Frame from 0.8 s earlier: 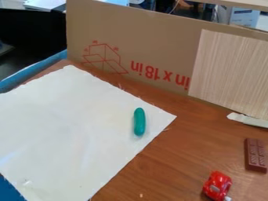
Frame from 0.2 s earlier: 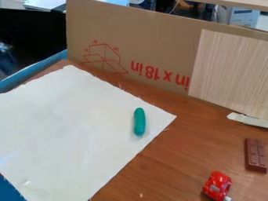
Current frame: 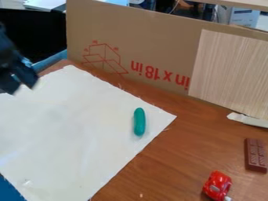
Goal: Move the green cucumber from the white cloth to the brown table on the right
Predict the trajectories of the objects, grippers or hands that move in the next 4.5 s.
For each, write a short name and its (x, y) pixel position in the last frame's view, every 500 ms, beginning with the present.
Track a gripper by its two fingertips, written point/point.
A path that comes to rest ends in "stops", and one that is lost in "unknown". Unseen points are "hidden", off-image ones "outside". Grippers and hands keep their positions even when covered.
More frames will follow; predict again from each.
green toy cucumber: (139, 122) (139, 122) (139, 122) (139, 122) (139, 122) (142, 121) (158, 111) (182, 102) (205, 108) (208, 119)
black robot gripper: (12, 94)/(32, 88) (57, 102)/(79, 99) (94, 110)/(119, 106) (114, 117)/(140, 111) (124, 121)/(149, 116) (134, 123)/(151, 118) (152, 113)/(167, 109) (175, 103)/(190, 99) (195, 109)/(213, 105) (196, 118)/(217, 115)

